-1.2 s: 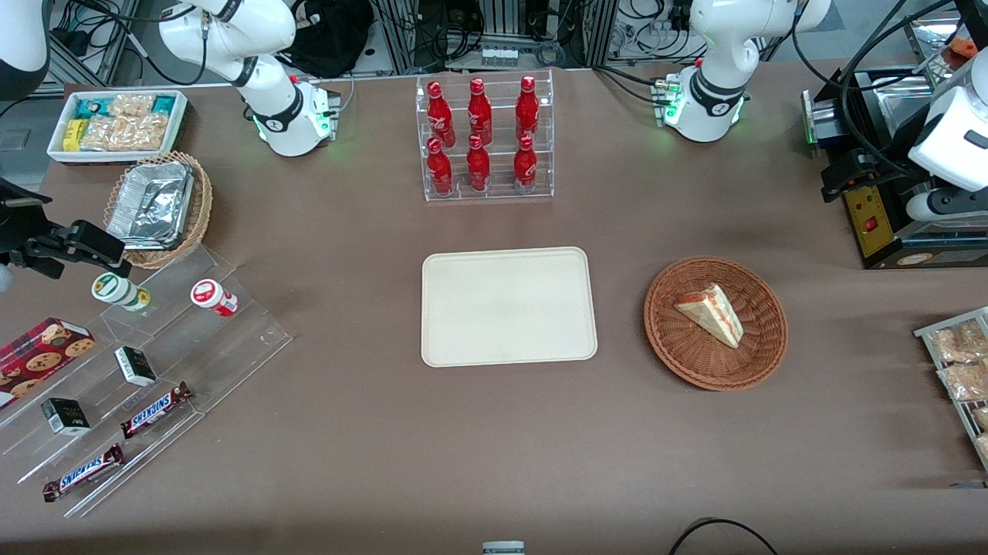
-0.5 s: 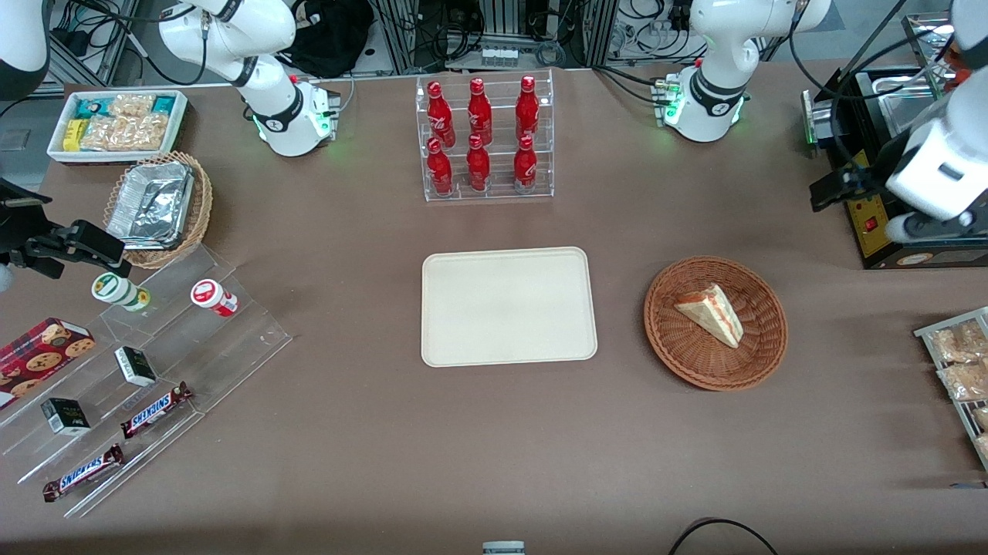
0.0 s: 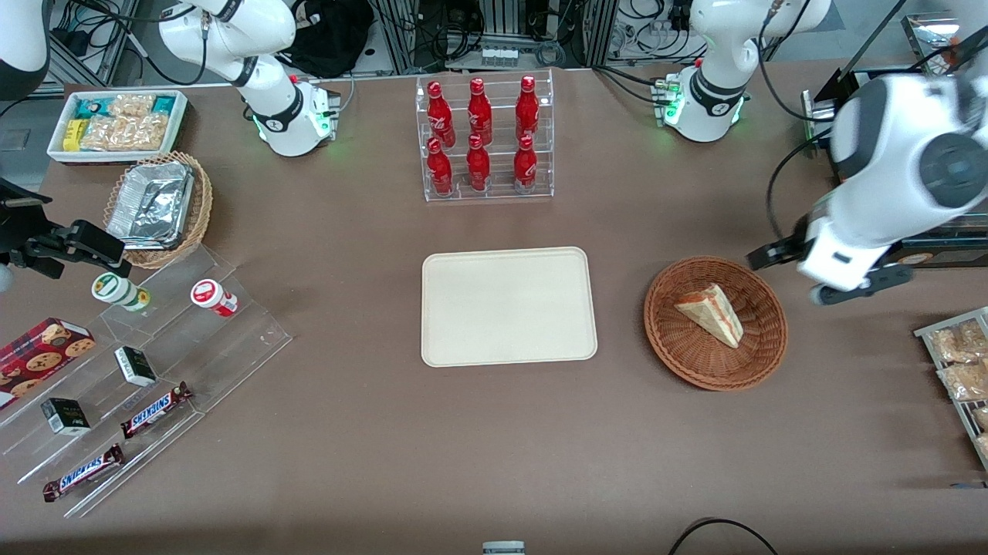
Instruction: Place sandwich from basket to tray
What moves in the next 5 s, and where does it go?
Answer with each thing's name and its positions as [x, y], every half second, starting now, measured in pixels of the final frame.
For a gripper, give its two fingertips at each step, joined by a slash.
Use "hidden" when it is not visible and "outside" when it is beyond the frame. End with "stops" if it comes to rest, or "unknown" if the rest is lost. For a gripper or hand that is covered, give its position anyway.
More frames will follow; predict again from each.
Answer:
triangular sandwich: [712, 315] [712, 315] [712, 315] [712, 315] [716, 310] [676, 298] [598, 288] [537, 287] [520, 288] stops
gripper: [755, 266]/[805, 250] [716, 297]/[748, 271] [707, 306]/[734, 277] [701, 308]/[724, 282] [713, 299]/[720, 291] [688, 282]/[694, 278] [587, 258]/[592, 256] [541, 263]/[546, 262] [517, 266]/[522, 265] [508, 270]/[518, 270] [501, 268]/[541, 265]

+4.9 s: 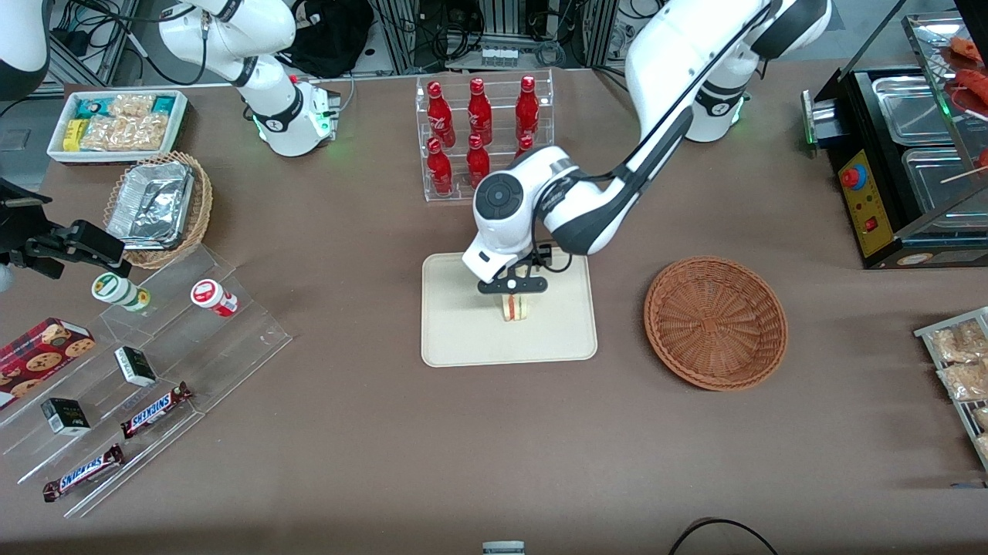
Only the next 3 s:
gripper: [500, 270]/[535, 268] [576, 253]/[627, 236] [730, 218]/[790, 196] [831, 172]/[898, 161] [817, 174]/[884, 170] [820, 173]/[888, 170] [825, 177]/[893, 173]

